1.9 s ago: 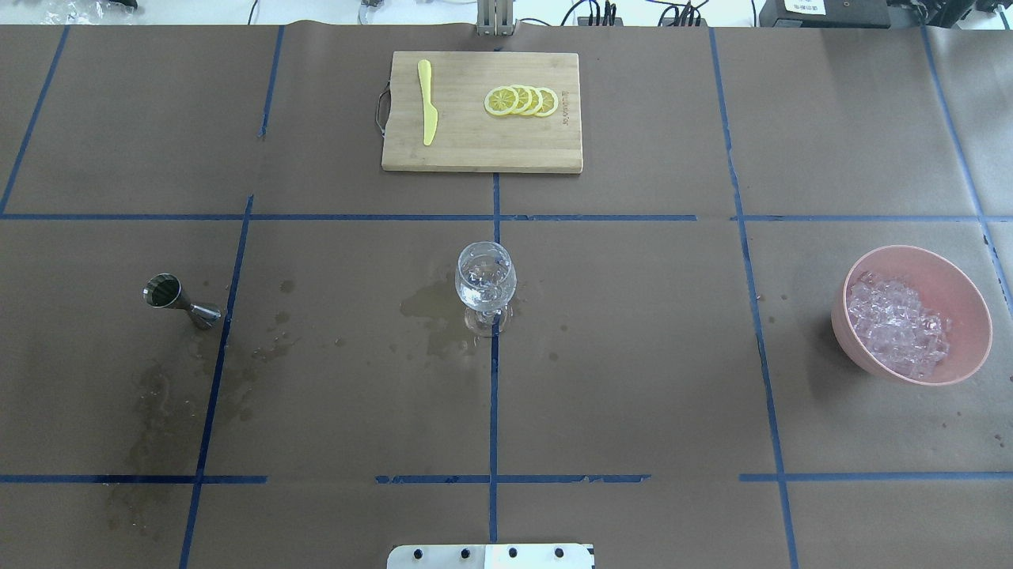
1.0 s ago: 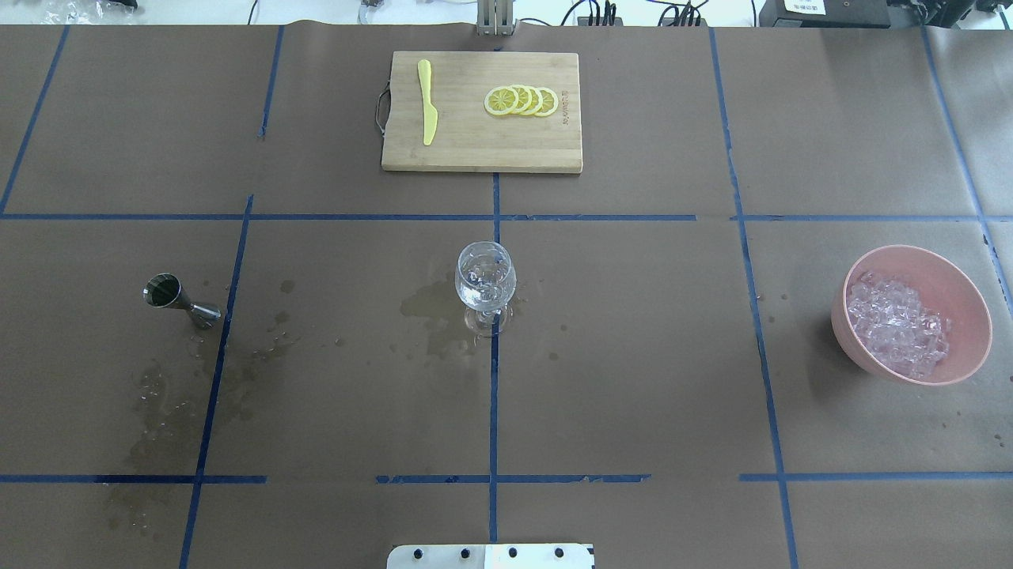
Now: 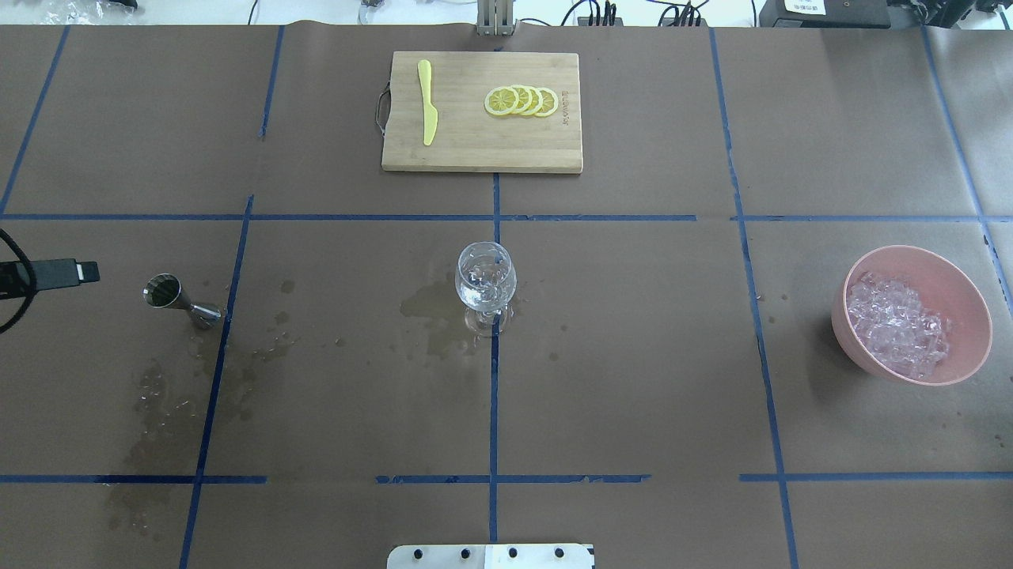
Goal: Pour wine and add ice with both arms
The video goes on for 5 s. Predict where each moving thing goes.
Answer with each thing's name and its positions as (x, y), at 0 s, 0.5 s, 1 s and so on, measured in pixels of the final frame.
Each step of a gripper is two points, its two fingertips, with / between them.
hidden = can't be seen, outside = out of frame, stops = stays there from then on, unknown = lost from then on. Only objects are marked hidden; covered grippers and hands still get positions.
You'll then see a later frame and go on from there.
steel jigger: (180, 300) (180, 300) (180, 300) (180, 300) (180, 300) (180, 300) (180, 300) (180, 300) (179, 294) (176, 274) (174, 248)
robot's left gripper: (31, 280)/(96, 273) (108, 334)/(170, 325) (118, 346)/(182, 339) (141, 328)/(204, 321) (151, 313)/(206, 308) (170, 303)/(214, 299) (171, 303)/(213, 298) (173, 300)/(208, 296) (183, 294)/(197, 292) (180, 273)/(194, 271) (182, 239)/(198, 237)
robot's right gripper: outside outside (1008, 170)/outside (961, 181)/outside (951, 184)/outside stops

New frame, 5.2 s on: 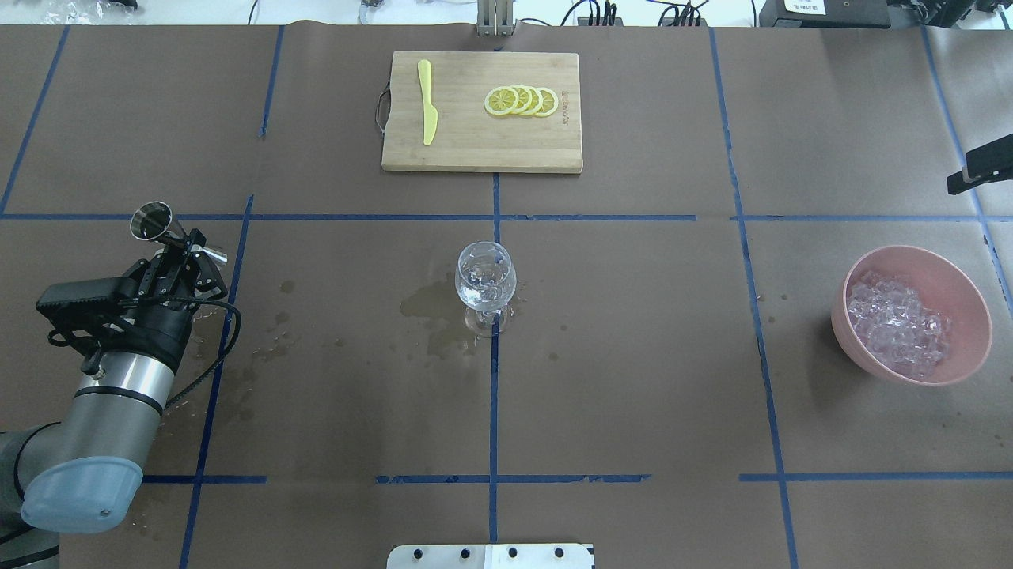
steel jigger: (174, 236) (224, 197) (273, 161) (303, 164) (346, 184) (391, 216) (417, 239) (423, 246) (421, 243) (421, 243) (412, 238)
robot's left gripper: (187, 216)/(203, 215) (239, 170)/(257, 171) (278, 162)/(296, 164) (301, 164)/(319, 167) (343, 186)/(362, 189) (382, 220)/(399, 225) (407, 241)/(422, 248) (408, 241)/(423, 249) (401, 230)/(414, 239) (408, 229)/(419, 239) (402, 222)/(411, 231)
robot's right gripper: (951, 187)/outside (946, 185)/(1011, 194) (937, 197)/(1004, 204) (909, 242)/(975, 245) (902, 285)/(967, 287) (897, 296)/(962, 298) (894, 297)/(959, 299) (891, 298)/(956, 300) (887, 299)/(952, 301) (884, 300)/(949, 302) (877, 300)/(940, 303)

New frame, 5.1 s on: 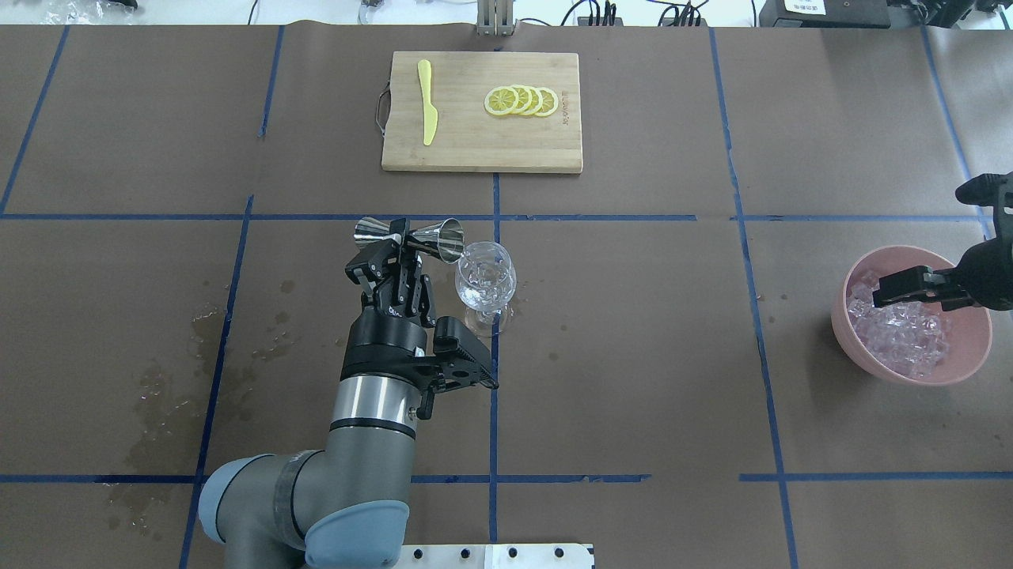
steel jigger: (410, 237) (407, 238) (410, 245) (414, 248) (404, 241) (389, 230) (357, 225) (324, 221) (306, 220) (294, 221) (289, 224)
robot's left gripper: (401, 220)/(410, 230) (398, 220)/(404, 229) (403, 227)/(408, 237) (407, 229)/(413, 239) (403, 222)/(410, 232) (381, 210)/(392, 220) (335, 208)/(348, 217) (304, 204)/(318, 213) (290, 204)/(304, 212) (280, 205)/(294, 214) (279, 207)/(294, 216)
robot's right gripper: (876, 300)/(940, 303) (874, 300)/(938, 303) (874, 300)/(938, 303) (874, 299)/(937, 302) (873, 299)/(937, 302) (870, 301)/(934, 301) (872, 305)/(936, 302) (871, 309)/(932, 303) (872, 317)/(926, 312) (886, 320)/(906, 318) (889, 313)/(904, 311)

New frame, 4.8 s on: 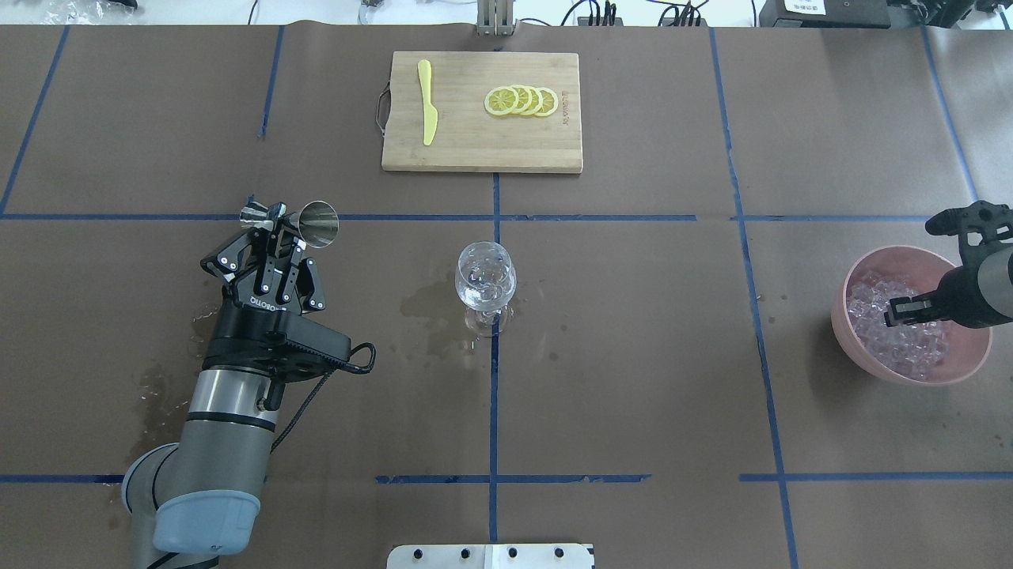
steel jigger: (293, 221) (283, 232) (268, 254) (229, 264) (187, 277) (176, 282) (165, 287) (164, 294) (169, 298) (171, 302) (173, 310)
clear ice cube: (890, 318) (897, 296) (902, 283) (900, 281) (898, 277) (888, 267) (879, 257) (852, 237) (832, 225) (811, 215) (784, 205)
robot's left gripper: (280, 205)/(295, 214) (269, 216)/(285, 224) (267, 243)/(283, 251) (224, 263)/(240, 268) (195, 275)/(209, 276) (180, 278)/(195, 278) (175, 286)/(188, 286) (172, 293)/(186, 293) (173, 297)/(187, 297) (176, 300)/(194, 299) (172, 304)/(205, 304)
robot's right gripper: (888, 318)/(903, 316) (897, 297)/(912, 296) (901, 285)/(916, 284) (899, 283)/(915, 282) (897, 280)/(913, 279) (888, 271)/(904, 270) (874, 258)/(890, 258) (846, 239)/(861, 239) (827, 227)/(842, 228) (798, 213)/(812, 214) (778, 209)/(793, 210)

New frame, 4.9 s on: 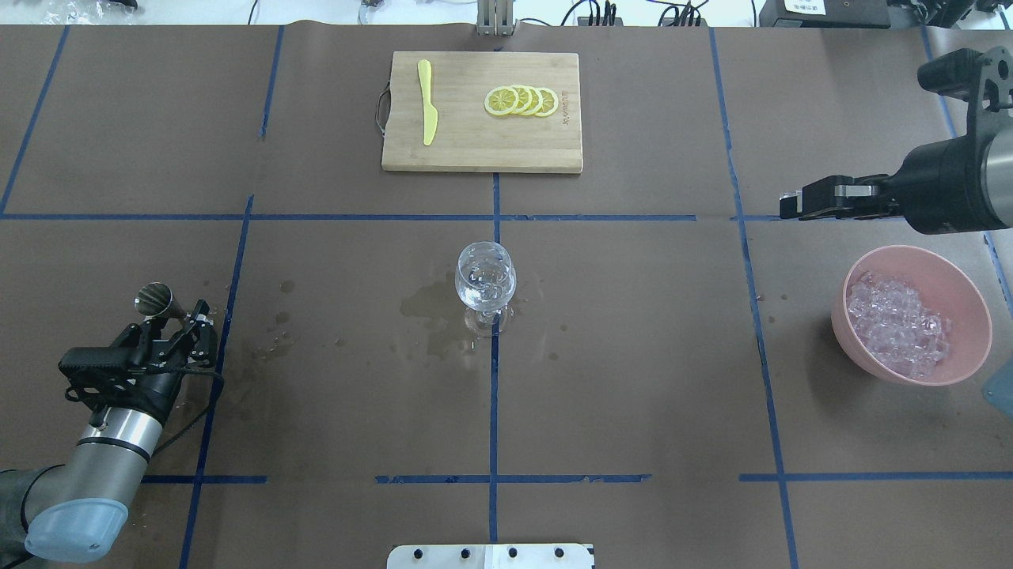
clear ice cube: (787, 205) (762, 204) (739, 201) (644, 195) (559, 203) (510, 230) (461, 256) (472, 271) (484, 284) stops
robot's left gripper: (172, 303)/(204, 303) (151, 315)/(213, 318) (141, 338)/(203, 346) (121, 389)/(184, 400) (111, 403)/(176, 414) (100, 394)/(166, 402) (92, 382)/(160, 391) (92, 379)/(160, 388) (89, 375)/(157, 384) (49, 333)/(118, 350) (19, 253)/(91, 275)
robot's right gripper: (781, 209)/(795, 210) (756, 209)/(770, 210) (724, 204)/(738, 205) (644, 183)/(660, 186) (530, 212)/(548, 214) (470, 250)/(488, 251) (467, 267)/(484, 268) (469, 268)/(488, 268) (451, 259)/(522, 262) (509, 230)/(582, 233) (636, 189)/(706, 177)

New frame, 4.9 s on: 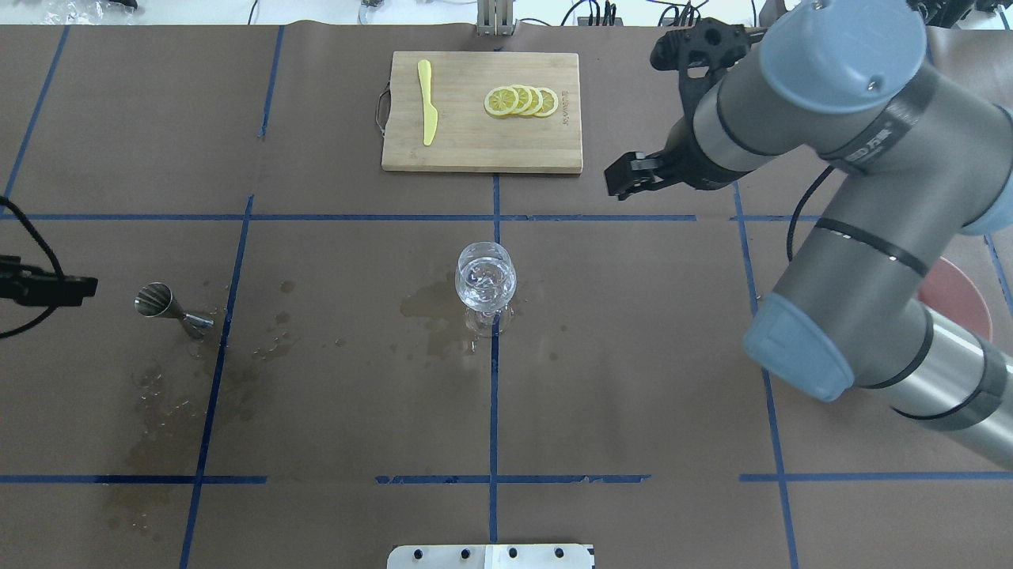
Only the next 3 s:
robot's left gripper: (20, 265)/(91, 286) outside/(45, 190) outside outside outside outside outside
robot's right gripper: (620, 192)/(691, 182) (764, 166)/(828, 142) (901, 160)/(961, 135) outside outside outside outside

